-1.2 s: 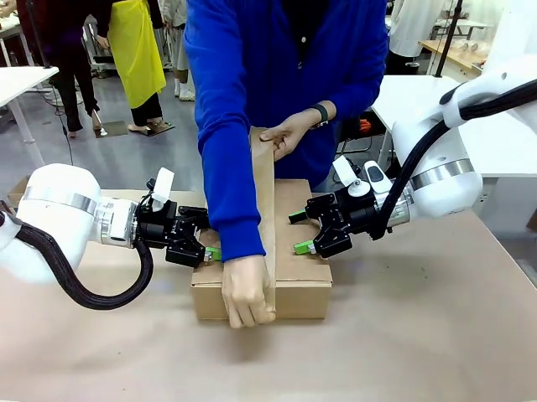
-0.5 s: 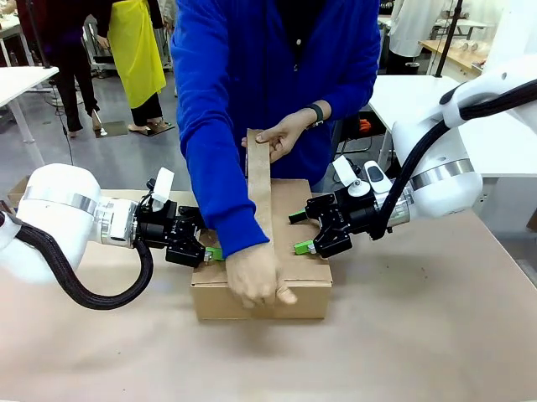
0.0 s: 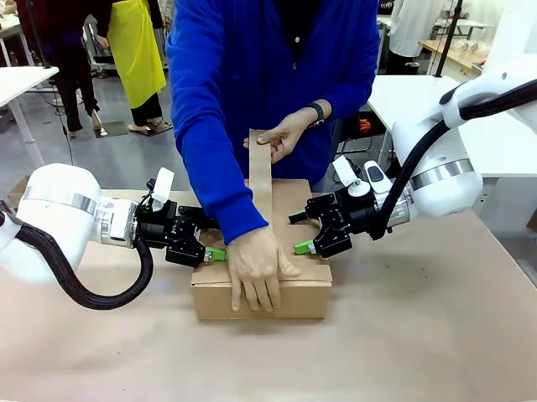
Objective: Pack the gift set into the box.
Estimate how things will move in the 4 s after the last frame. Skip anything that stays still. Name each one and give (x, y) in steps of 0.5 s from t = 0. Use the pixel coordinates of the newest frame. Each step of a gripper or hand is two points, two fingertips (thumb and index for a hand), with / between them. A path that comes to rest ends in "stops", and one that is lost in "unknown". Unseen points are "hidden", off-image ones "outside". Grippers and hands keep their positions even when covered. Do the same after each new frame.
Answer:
brown packing tape strip: (262, 224) (262, 226) (262, 227) (262, 230) (262, 240) (263, 247) stops
hand on the left: (300, 272)/(277, 306) (294, 234)/(275, 282) (289, 198)/(271, 241) (284, 172)/(268, 211) (276, 174)/(263, 195) (265, 171)/(259, 180) (256, 157)/(259, 173) outside outside
hand on the right: (258, 140)/(244, 144) (260, 146)/(248, 148) (258, 148)/(253, 152) (257, 146)/(261, 158) (262, 155)/(269, 166) (273, 162)/(283, 174) (299, 174)/(308, 186) (312, 191)/(320, 203) (315, 193)/(323, 206)
robot's left gripper: (226, 256)/(228, 227) (226, 256)/(228, 227) (226, 256)/(228, 227) (226, 256)/(228, 227) (226, 256)/(228, 227) (226, 256)/(228, 227) (226, 256)/(228, 227) (187, 233)/(192, 202) (94, 201)/(89, 178)
robot's right gripper: (291, 222)/(296, 249) (291, 222)/(296, 249) (291, 222)/(296, 250) (291, 222)/(296, 250) (291, 222)/(296, 250) (291, 222)/(295, 250) (291, 222)/(295, 250) (328, 185)/(333, 216) (421, 178)/(413, 202)

